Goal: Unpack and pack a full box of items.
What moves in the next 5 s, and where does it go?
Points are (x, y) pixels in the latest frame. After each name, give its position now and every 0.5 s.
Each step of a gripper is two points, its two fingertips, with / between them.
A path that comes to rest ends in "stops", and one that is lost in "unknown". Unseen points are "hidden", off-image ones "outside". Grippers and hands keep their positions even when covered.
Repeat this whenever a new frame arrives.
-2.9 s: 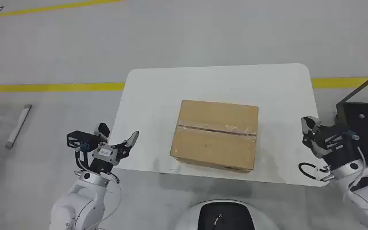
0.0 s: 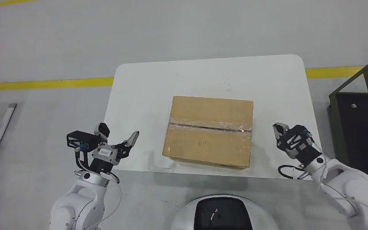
brown cardboard box: (209, 132) (201, 131) (198, 130) stops
clear packing tape strip: (210, 126) (202, 124) (199, 123) (199, 123) (199, 123) (199, 123) (199, 123) (199, 123) (199, 123) (197, 123) (195, 123)
robot's left gripper: (102, 125)/(140, 134) (102, 125)/(140, 134) (102, 125)/(140, 134) (113, 125)/(151, 138) (136, 119)/(175, 140) (133, 114)/(173, 135) (193, 110)/(226, 146) (202, 111)/(232, 147) (216, 112)/(234, 143) (218, 113)/(226, 131) (218, 115)/(218, 115)
robot's right gripper: (274, 125)/(274, 125) (243, 124)/(243, 123) (256, 115)/(256, 115) (285, 117)/(286, 117) (296, 114)/(296, 114) (289, 118)/(290, 118) (288, 116)/(288, 116) (290, 118)/(291, 118) (287, 118)/(288, 118) stops

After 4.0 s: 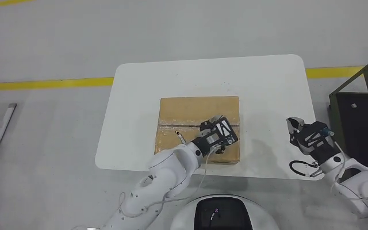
clear packing tape strip: (199, 123) (197, 123) (195, 123) (163, 109) (129, 112) (117, 116) (109, 118) (106, 117) (99, 114) (92, 111) (97, 111)
robot's left gripper: (216, 112)/(234, 143) (218, 113)/(226, 131) (218, 115)/(218, 115) (163, 100)/(164, 100) (109, 107)/(110, 107) (89, 111)/(102, 113) (57, 119)/(99, 118) (60, 122)/(88, 113) (70, 118)/(92, 112) (77, 115)/(99, 110) (70, 115)/(93, 111)
robot's right gripper: (287, 118)/(288, 118) (288, 121)/(289, 121) (287, 121)/(288, 121) (284, 120)/(284, 120) (283, 120)/(283, 120) (284, 121)/(284, 121) (285, 122)/(285, 122) (283, 123)/(284, 122) (275, 120)/(275, 120) (235, 132)/(235, 132) (229, 134)/(229, 134)

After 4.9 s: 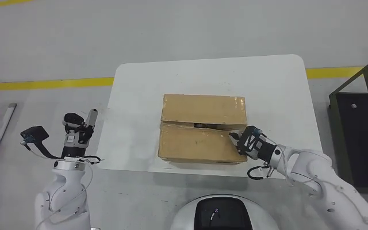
brown cardboard box: (203, 129) (204, 133) (204, 133) (204, 133) (204, 134) (206, 135) (209, 137) (211, 138) (212, 135) (212, 126) (212, 126)
robot's left gripper: (73, 115)/(97, 111) (62, 114)/(86, 111) (108, 103)/(145, 117) (206, 113)/(233, 146) (201, 106)/(223, 138) (197, 106)/(208, 129) (211, 119)/(211, 119) (214, 104)/(220, 123) (212, 60)/(219, 100) (218, 52)/(219, 91) (217, 59)/(216, 96)
robot's right gripper: (229, 134)/(229, 134) (231, 131)/(231, 131) (253, 119)/(253, 119) (284, 120)/(285, 119) (284, 121)/(285, 121) (282, 122)/(283, 121) (282, 122)/(283, 121) (291, 120)/(291, 119) (294, 124)/(294, 123) (298, 125)/(298, 124) (299, 125)/(299, 125)

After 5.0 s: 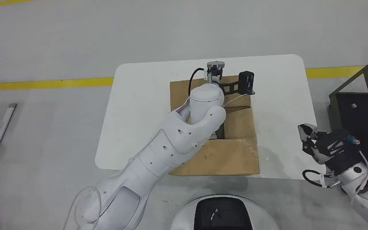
brown cardboard box: (212, 126) (212, 126) (212, 126) (212, 126) (212, 126) (212, 126) (213, 128) (214, 129) (214, 130) (214, 129) (210, 117)
robot's left gripper: (217, 59)/(216, 96) (218, 56)/(220, 94) (208, 72)/(231, 112) (175, 107)/(205, 143) (164, 111)/(198, 143) (166, 109)/(200, 141) (174, 109)/(208, 142) (177, 108)/(210, 141) (177, 108)/(211, 141) (175, 107)/(209, 140) (172, 100)/(211, 137)
robot's right gripper: (299, 125)/(299, 125) (301, 123)/(301, 123) (287, 125)/(287, 125) (276, 128)/(277, 128) (271, 131)/(272, 129) (251, 144)/(257, 131) (250, 148)/(255, 135) (253, 153)/(256, 142) (245, 160)/(246, 148) (244, 151)/(244, 151) (252, 134)/(252, 134)

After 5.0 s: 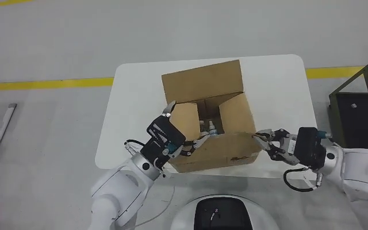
brown cardboard box: (210, 117) (209, 117) (210, 116) (210, 116) (208, 117) (209, 119) (210, 122) (212, 126) (212, 129) (213, 131) (209, 133)
robot's left gripper: (172, 100)/(211, 137) (184, 101)/(218, 137) (180, 95)/(220, 130) (173, 95)/(214, 129) (180, 93)/(210, 126) (193, 102)/(216, 139) (204, 110)/(224, 151) (215, 127)/(235, 170) (197, 116)/(223, 156) (201, 117)/(226, 157) (202, 117)/(228, 156)
robot's right gripper: (252, 134)/(252, 134) (246, 146)/(247, 146) (266, 117)/(266, 117) (251, 140)/(251, 139) (252, 141)/(252, 141) (251, 144)/(262, 128) (291, 122)/(306, 102) (256, 136)/(256, 136) (243, 162)/(243, 161) (276, 122)/(276, 122) (254, 143)/(254, 143)

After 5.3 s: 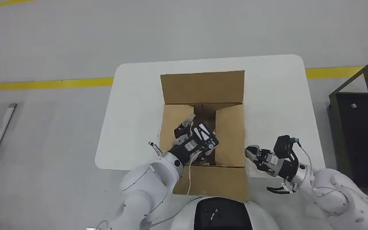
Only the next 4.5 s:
robot's left gripper: (189, 114)/(215, 149) (190, 115)/(215, 148) (195, 120)/(218, 152) (178, 113)/(195, 141) (181, 115)/(191, 130) (190, 117)/(190, 117) (185, 110)/(185, 110) (139, 97)/(174, 113) (112, 103)/(149, 116) (120, 103)/(156, 117)
robot's right gripper: (244, 150)/(244, 150) (267, 125)/(267, 125) (266, 127)/(266, 127) (265, 127)/(265, 127) (264, 125)/(264, 125) (265, 114)/(265, 113) (240, 128)/(240, 128) (241, 125)/(241, 125) (243, 125)/(243, 124) (247, 122)/(247, 121)

